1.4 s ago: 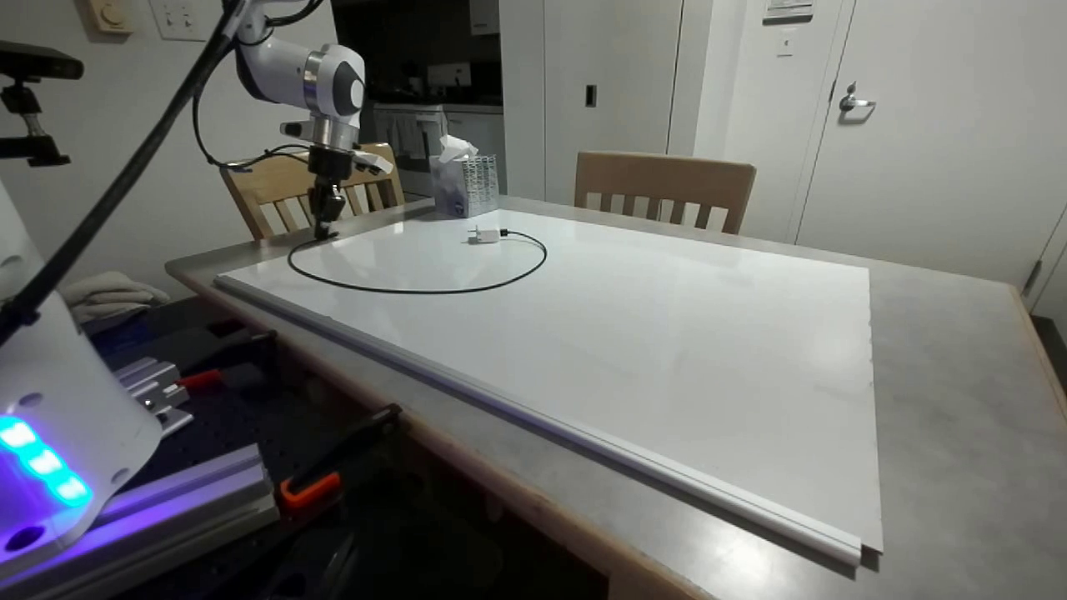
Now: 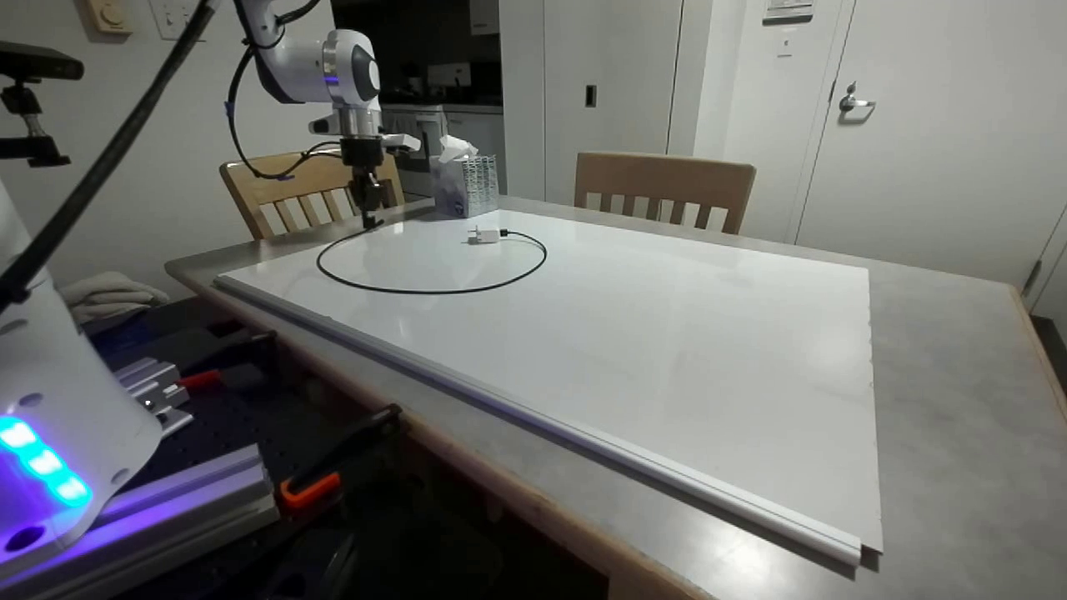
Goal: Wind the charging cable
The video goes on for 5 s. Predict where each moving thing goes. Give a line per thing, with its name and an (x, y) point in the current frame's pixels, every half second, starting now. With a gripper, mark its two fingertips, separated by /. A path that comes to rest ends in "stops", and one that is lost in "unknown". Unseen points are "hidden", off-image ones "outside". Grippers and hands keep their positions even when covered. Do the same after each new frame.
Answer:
gripper: (372, 226)/(372, 226) (377, 224)/(377, 225) (368, 227)/(368, 227) (367, 228)/(367, 228) (367, 231)/(367, 231) (367, 240)/(367, 240) (368, 240)/(368, 240) (394, 233)/(393, 233) (418, 228)/(418, 228) (415, 228)/(414, 228) (455, 214)/(455, 214)

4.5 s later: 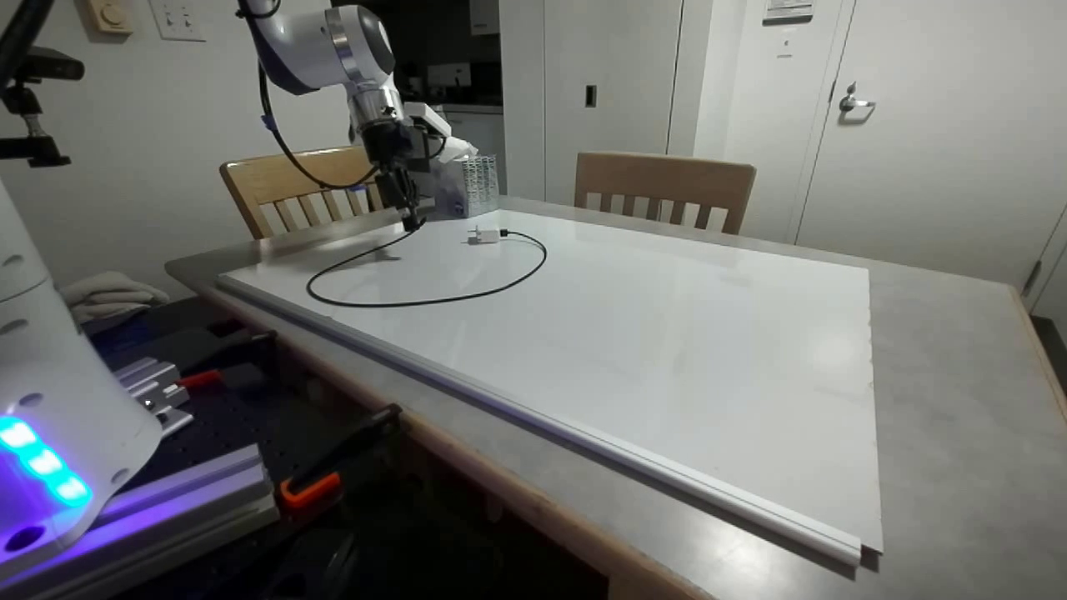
black charging cable with white adapter: (433, 265) (450, 260) (469, 253) (473, 253) (478, 253) (484, 253) (494, 254) stops
gripper: (415, 228)/(415, 228) (459, 213)/(459, 213) (507, 198)/(506, 198) (524, 195)/(524, 195) (524, 195)/(524, 196) (555, 201)/(554, 202) (576, 202)/(575, 203) (579, 204)/(577, 204) (570, 219)/(569, 220) (569, 220)/(567, 220) (548, 235)/(546, 235)

